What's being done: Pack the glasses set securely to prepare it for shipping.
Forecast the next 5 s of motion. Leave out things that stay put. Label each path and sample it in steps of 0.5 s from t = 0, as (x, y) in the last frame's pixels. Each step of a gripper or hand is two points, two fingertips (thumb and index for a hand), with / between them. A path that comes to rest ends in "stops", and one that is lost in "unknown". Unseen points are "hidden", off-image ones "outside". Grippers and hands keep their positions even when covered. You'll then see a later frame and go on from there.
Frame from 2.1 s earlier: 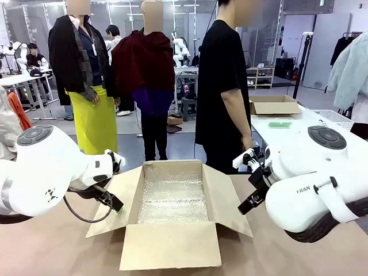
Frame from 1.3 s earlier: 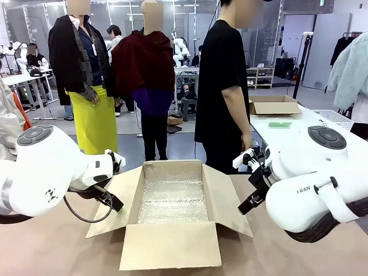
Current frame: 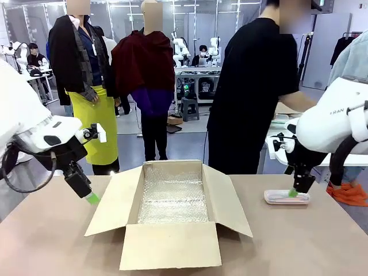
pink glasses case: (287, 197) (287, 197) (287, 197) (287, 197) (287, 197) (287, 197) (287, 197) (287, 198) (289, 191) (293, 172) (260, 163)
green glasses case: (280, 124) (276, 119) (270, 112) (268, 106) (270, 100) (271, 98) (270, 98) (264, 99) (260, 103) (260, 103) hidden
hand on the left: outside outside (279, 105)/(279, 111) (277, 101)/(278, 107) (280, 96)/(283, 102) (282, 94)/(284, 103) (280, 94)/(281, 102) (268, 94)/(269, 103) (264, 100)/(262, 107) (265, 100)/(263, 107) outside
robot's left gripper: (96, 202)/(89, 186) (93, 194)/(90, 175) (93, 197)/(90, 178) stops
robot's right gripper: (288, 176)/(291, 195) (292, 173)/(299, 192) (289, 175)/(299, 193) (288, 183)/(298, 200) (287, 189)/(296, 205) (285, 192)/(293, 207) (285, 196)/(292, 208) (285, 199)/(289, 207) (286, 192)/(291, 201) (289, 173)/(295, 183) (260, 163)/(265, 172)

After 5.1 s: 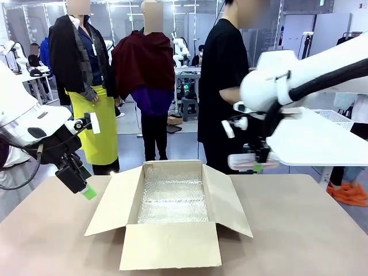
pink glasses case: (254, 162) (201, 168) (178, 180) (176, 191) (178, 194) stops
green glasses case: hidden (272, 108) hidden hidden hidden (271, 157) (275, 177) (280, 197) stops
hand on the left: outside (276, 108)/(273, 114) outside outside outside (271, 151)/(270, 165) (280, 170)/(271, 184) (289, 192)/(274, 204) (293, 193)/(282, 201) (293, 170)/(288, 177) (292, 160)/(288, 168)
robot's right gripper: (248, 161)/(252, 170) (197, 168)/(199, 177) (175, 180)/(176, 190) (177, 187)/(177, 199) (177, 183)/(177, 196) (178, 182)/(178, 196) (178, 183)/(178, 196) (178, 182)/(178, 195) (194, 153)/(187, 166) (233, 160)/(217, 172) (285, 178)/(262, 183)

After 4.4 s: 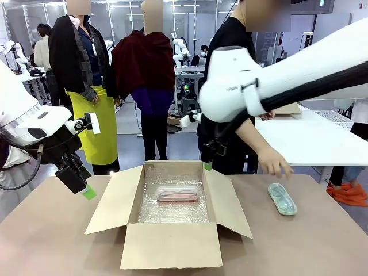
green glasses case: (282, 199) (282, 199) (282, 199) (282, 199) (282, 199) (282, 199) (282, 199) (282, 199) (282, 200) (284, 198) (284, 187)
bubble wrap sheet: hidden hidden hidden (283, 136) (283, 121) (283, 106) (284, 119) (286, 126) (290, 126) stops
hand on the left: (293, 172)/(288, 179) (292, 162)/(288, 170) (292, 152)/(288, 161) (291, 137)/(290, 145) (291, 115)/(296, 121) (290, 94)/(302, 97) outside outside outside outside outside
hand on the right: (264, 120)/(273, 118) outside outside outside outside (269, 82)/(280, 85) (284, 101)/(293, 101) (294, 112)/(301, 112) outside outside outside
robot's right gripper: (224, 157)/(210, 169) (273, 175)/(251, 182) (310, 187)/(284, 189) (306, 186)/(280, 188) (299, 192)/(274, 193) (295, 198)/(271, 198) (296, 205)/(271, 204) (293, 207)/(270, 206) (290, 208)/(273, 207) (291, 208)/(275, 207) (294, 192)/(277, 192)

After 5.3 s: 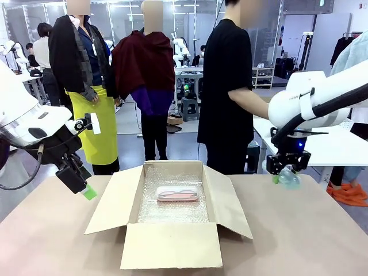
green glasses case: (282, 174) (245, 164) (201, 171) (176, 190) (173, 203) (174, 211) stops
open cardboard box: (274, 106) (274, 106) (276, 104) (282, 118) (288, 123) (291, 124) stops
bubble wrap sheet: (290, 126) (305, 120) (321, 120) (320, 120) (303, 96) (294, 78) (299, 78) hidden hidden hidden (293, 117)
hand on the left: outside (308, 106)/(311, 110) outside outside outside (289, 62)/(293, 65) (294, 68)/(298, 70) outside outside outside (279, 116)/(286, 118)
robot's left gripper: (93, 197)/(90, 178) (93, 197)/(90, 178) (93, 197)/(90, 178) (93, 197)/(90, 178) (93, 197)/(90, 178) (93, 197)/(90, 178) (93, 197)/(90, 178) (93, 197)/(90, 178) (93, 197)/(90, 178) (93, 194)/(89, 177) (96, 175)/(87, 175)
robot's right gripper: (292, 181)/(275, 183) (252, 166)/(246, 174) (202, 171)/(202, 181) (180, 190)/(179, 200) (179, 206)/(177, 217) (180, 204)/(177, 219) (181, 199)/(177, 215) (180, 201)/(177, 217) (180, 201)/(177, 217) (182, 196)/(179, 212) (204, 167)/(194, 180)

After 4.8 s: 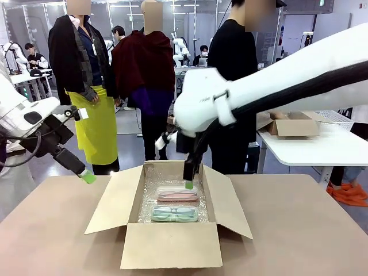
hand on the left: (279, 116)/(286, 118) outside outside outside outside outside outside (257, 152)/(248, 157) (253, 155)/(242, 160) stops
robot's left gripper: (93, 183)/(86, 175) (97, 166)/(89, 175) (86, 157)/(86, 173) (87, 157)/(88, 173) (87, 156)/(88, 172) (89, 160)/(93, 175) (103, 168)/(105, 183) (114, 173)/(116, 189) (116, 178)/(118, 188) (115, 181)/(116, 186) (115, 183)/(115, 184)
robot's right gripper: (194, 176)/(187, 190) (224, 162)/(208, 174) (273, 166)/(250, 174) (285, 166)/(259, 172) stops

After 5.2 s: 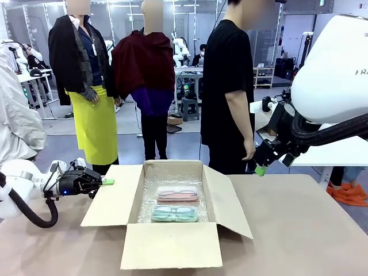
pink glasses case: (178, 194) (160, 197) (118, 194) (109, 195) (100, 196) stops
green glasses case: (174, 214) (155, 217) (112, 214) (100, 216) (89, 217) stops
cardboard box lined with bubble wrap: (171, 212) (147, 215) (101, 213) (90, 214) (80, 215) stops
open cardboard box: (291, 124) (291, 124) (291, 124) (291, 124) (291, 124) (290, 124) (289, 123) (289, 123) (288, 123) (276, 122) (250, 114)
hand on the left: (254, 155)/(243, 160) (254, 155)/(243, 160) (254, 155)/(243, 160) (255, 154)/(245, 158) (256, 152)/(246, 157) (260, 145)/(254, 150) (268, 134)/(265, 141) (272, 128)/(273, 136) (270, 127)/(269, 134) (260, 121)/(257, 133) (220, 113)/(217, 126)
hand on the right: outside outside outside outside outside outside outside outside outside (258, 101)/(252, 111) (268, 94)/(266, 100)
robot's left gripper: (114, 183)/(114, 184) (91, 186)/(92, 186) (48, 184)/(49, 185) (33, 185)/(34, 185) (26, 179)/(27, 187) (24, 178)/(25, 187) (3, 169)/(4, 182) (6, 172)/(6, 186) (6, 170)/(6, 183) (22, 119)/(23, 122) (65, 131)/(67, 120)

